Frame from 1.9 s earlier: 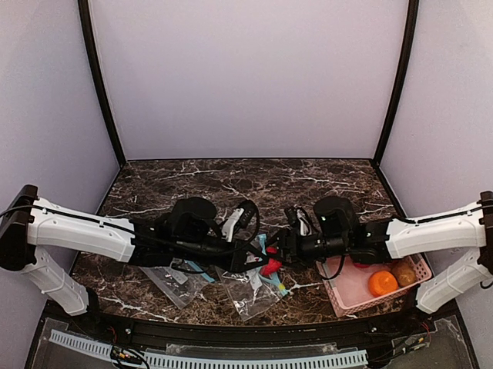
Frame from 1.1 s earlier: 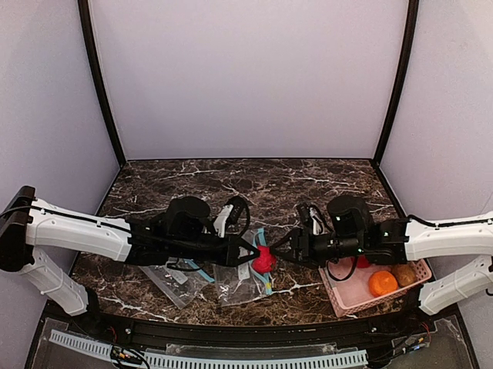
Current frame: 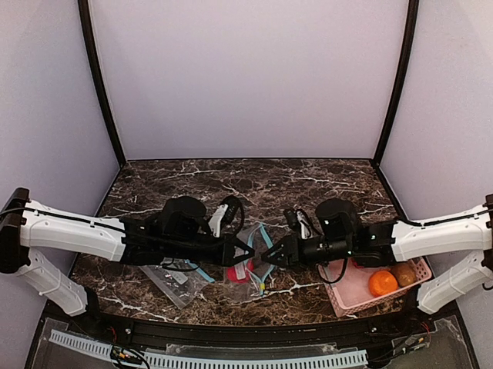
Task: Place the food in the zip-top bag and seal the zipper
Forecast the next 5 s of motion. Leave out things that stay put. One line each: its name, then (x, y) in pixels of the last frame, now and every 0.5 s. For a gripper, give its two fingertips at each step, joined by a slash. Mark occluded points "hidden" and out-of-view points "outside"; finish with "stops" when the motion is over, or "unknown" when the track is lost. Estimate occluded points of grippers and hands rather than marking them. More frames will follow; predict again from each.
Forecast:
small red fruit: (240, 271) (242, 273) (240, 275) (240, 275) (240, 274) (240, 274) (242, 278) (242, 281) (239, 284) (238, 285) (234, 288)
large red fruit: (363, 256) (363, 256) (363, 256) (363, 256) (363, 256) (363, 254) (359, 229) (314, 224) (248, 238) (235, 249) (241, 261)
clear zip-top bag with blue zipper: (248, 266) (249, 267) (247, 268) (246, 268) (246, 268) (246, 268) (247, 268) (245, 271) (240, 274) (237, 277) (235, 280)
left gripper: (254, 251)/(254, 254) (249, 254)/(249, 257) (246, 257)/(246, 261) (244, 258)/(244, 261) (243, 258)/(243, 261) (243, 258)/(243, 261) (247, 258)/(247, 262) (245, 260)/(245, 263) (237, 262)/(237, 265) (231, 264)/(231, 267) (227, 265)/(227, 268)
right gripper: (262, 255)/(262, 258) (299, 237)/(298, 241) (337, 241)/(339, 247) (347, 242)/(355, 249) (348, 249)/(361, 255) (351, 251)/(363, 257) (352, 223)/(353, 230) (309, 215)/(305, 224) (242, 231)/(238, 240) (229, 242)/(224, 251) (232, 252)/(229, 264)

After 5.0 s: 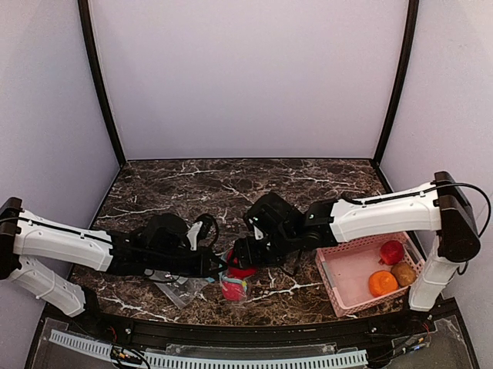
small red fruit: (234, 288) (230, 292) (230, 295) (222, 296) (219, 297) (211, 298) (200, 295) (200, 295) (198, 296) stops
large red fruit: (242, 262) (238, 264) (240, 264) (237, 264) (232, 265) (224, 268) (220, 269) (220, 271) (218, 273) (215, 274) (212, 274)
clear zip-top bag with blue zipper: (235, 281) (232, 282) (232, 284) (225, 283) (221, 282) (216, 284) (208, 283) (207, 283) (206, 284) (203, 285) (201, 286)
left gripper: (227, 265)/(227, 268) (223, 266)/(223, 269) (226, 264)/(226, 267) (223, 264)/(223, 267) (220, 264)/(220, 267) (219, 266)/(219, 269) (216, 266)/(216, 269) (216, 267)/(216, 270) (218, 269)/(218, 272) (218, 266)/(216, 271) (207, 265)/(204, 271)
right gripper: (233, 253)/(229, 265) (228, 255)/(226, 269) (229, 256)/(227, 270) (233, 250)/(231, 264) (241, 253)/(238, 264) (227, 261)/(226, 267) (216, 267)/(215, 272) (227, 260)/(227, 265) (228, 269)/(227, 273) (220, 270)/(219, 274) (215, 270)/(214, 274)

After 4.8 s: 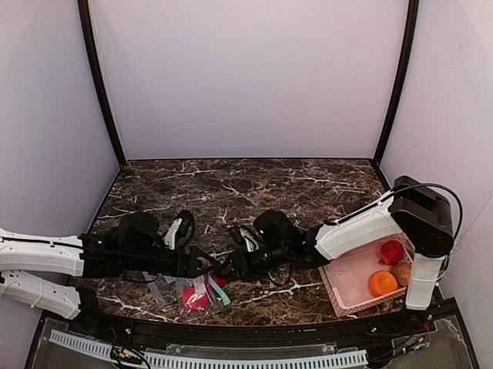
small red fruit: (196, 298) (194, 298) (192, 300) (189, 304) (189, 305) (190, 305) (190, 305) (199, 299) (227, 277) (228, 281) (224, 266)
large red fruit: (213, 274) (210, 274) (203, 276) (198, 280) (196, 281) (196, 281) (196, 281) (207, 272) (236, 244) (237, 254) (242, 249)
clear zip-top bag with blue zipper: (202, 286) (200, 287) (197, 287) (196, 290) (197, 290) (197, 290) (197, 290) (206, 283) (232, 262) (233, 265) (235, 256)
left gripper: (218, 262)/(213, 268) (186, 271)/(185, 275) (190, 272)/(189, 275) (194, 272)/(193, 275) (194, 271)/(193, 274) (193, 271)/(193, 274) (193, 271)/(193, 274) (192, 258)/(191, 261) (197, 237)/(197, 240) (215, 246)/(216, 251) (216, 254)/(226, 277)
right gripper: (216, 271)/(215, 274) (214, 269)/(213, 273) (208, 272)/(207, 276) (202, 271)/(201, 275) (202, 270)/(202, 274) (209, 276)/(208, 284) (213, 290)/(211, 297) (217, 287)/(215, 291) (225, 262)/(225, 265) (239, 265)/(240, 268) (236, 248)/(237, 251)

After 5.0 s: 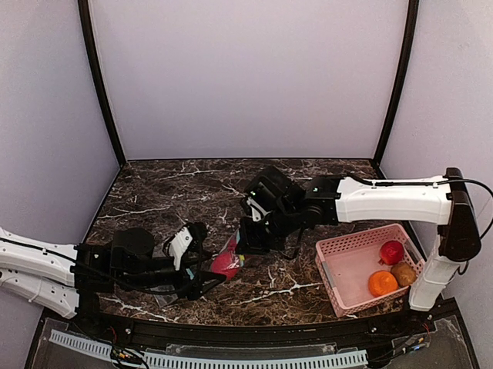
small red fruit: (224, 266) (222, 266) (227, 271) (227, 276) (227, 281) (225, 284) (223, 285) (225, 273) (227, 274) (226, 278) (227, 280)
large red fruit: (242, 249) (244, 249) (246, 251) (245, 255) (243, 259) (243, 262) (243, 266) (250, 272) (253, 275) (254, 280) (256, 282)
clear zip-top bag with blue zipper: (235, 256) (235, 256) (238, 258) (237, 261) (236, 264) (235, 267) (233, 269) (241, 269) (244, 272) (244, 275) (247, 277)
left gripper: (215, 254)/(226, 278) (229, 248)/(232, 273) (237, 245)/(233, 268) (232, 257)/(231, 268) (229, 267)/(229, 270) (229, 270)/(229, 273) (230, 271)/(230, 274) (227, 258)/(236, 273) (229, 258)/(236, 269) (230, 261)/(232, 266) (231, 263)/(232, 266)
right gripper: (236, 248)/(237, 251) (233, 248)/(233, 251) (236, 246)/(236, 249) (243, 245)/(243, 248) (247, 244)/(245, 253) (242, 250)/(238, 266) (238, 261)/(237, 265) (243, 262)/(242, 265) (246, 265)/(246, 268) (246, 267)/(246, 270) (246, 269)/(246, 272)

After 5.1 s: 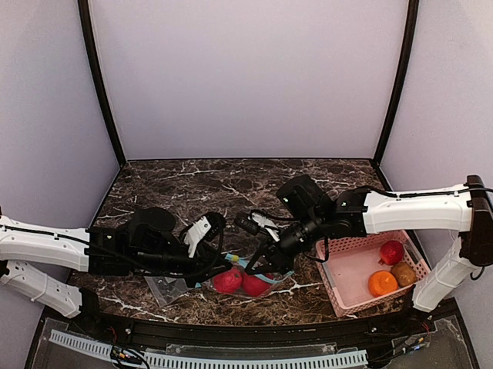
small red fruit: (227, 280) (230, 283) (232, 285) (233, 285) (231, 285) (230, 284) (229, 284) (226, 280) (225, 276) (222, 272) (219, 271)
clear zip-top bag with blue zipper: (247, 278) (249, 279) (252, 280) (252, 281) (251, 281) (250, 281) (250, 282) (247, 279) (245, 276) (242, 272) (239, 270)
left gripper: (231, 264)/(232, 267) (233, 263)/(233, 266) (235, 266)/(235, 269) (236, 267)/(236, 270) (234, 266)/(234, 269) (232, 264)/(232, 267) (229, 263)/(229, 266) (223, 259)/(223, 262) (219, 254)/(219, 257) (215, 248)/(215, 251) (212, 245)/(212, 248)
right gripper: (246, 270)/(246, 273) (246, 270)/(247, 274) (241, 256)/(243, 263) (238, 256)/(238, 265) (237, 259)/(236, 265) (236, 261)/(235, 265) (238, 263)/(238, 266) (244, 265)/(244, 268) (251, 266)/(252, 269) (256, 266)/(257, 269) (261, 266)/(261, 269)

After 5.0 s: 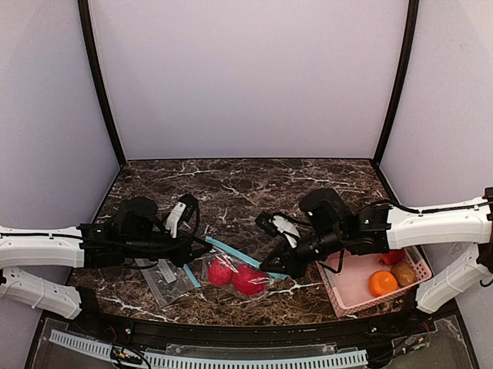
small red fruit: (220, 271) (215, 271) (213, 271) (225, 258) (236, 246) (248, 234) (260, 221) (269, 211) stops
large red fruit: (249, 279) (243, 279) (241, 278) (251, 265) (262, 253) (272, 241) (282, 229) (290, 219) stops
clear zip-top bag with blue zipper: (240, 270) (235, 269) (233, 268) (244, 257) (255, 247) (266, 236) (277, 225) (285, 216) stops
left gripper: (212, 245)/(212, 248) (207, 245)/(207, 248) (205, 244)/(205, 248) (195, 247)/(195, 251) (185, 251)/(185, 254) (175, 254)/(175, 258) (164, 257)/(164, 261) (156, 259)/(156, 264) (153, 262)/(153, 265) (153, 264)/(153, 267) (155, 260)/(155, 263)
right gripper: (260, 266)/(260, 269) (265, 270)/(266, 273) (267, 270)/(268, 273) (277, 255)/(278, 259) (288, 241)/(288, 244) (298, 226)/(298, 230) (308, 211)/(308, 216) (316, 201)/(316, 206) (317, 205)/(317, 210) (317, 207)/(317, 212) (315, 209)/(315, 213)

